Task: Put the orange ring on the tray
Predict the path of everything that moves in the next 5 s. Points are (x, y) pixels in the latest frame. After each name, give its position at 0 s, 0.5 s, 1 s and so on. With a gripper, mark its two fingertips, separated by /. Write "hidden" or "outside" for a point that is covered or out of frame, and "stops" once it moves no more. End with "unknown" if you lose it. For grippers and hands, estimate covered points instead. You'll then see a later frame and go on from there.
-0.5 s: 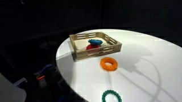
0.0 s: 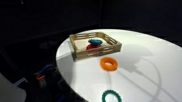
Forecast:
robot gripper: outside outside outside outside (115, 22)/(139, 30) (114, 25)/(137, 34) (114, 35)/(134, 45) (110, 50)/(127, 62) (105, 60)/(121, 73) (107, 59)/(123, 70) (107, 60)/(124, 70)

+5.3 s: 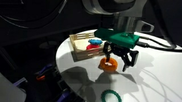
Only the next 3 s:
orange ring: (109, 64) (110, 64) (110, 53) (111, 41) (105, 33) (99, 34) (99, 41)
robot gripper: (107, 62)/(123, 71) (112, 65)/(119, 70) (113, 54)/(119, 58) (114, 41)/(118, 44) (109, 33)/(113, 35) (101, 32)/(106, 34) (97, 30)/(109, 33)

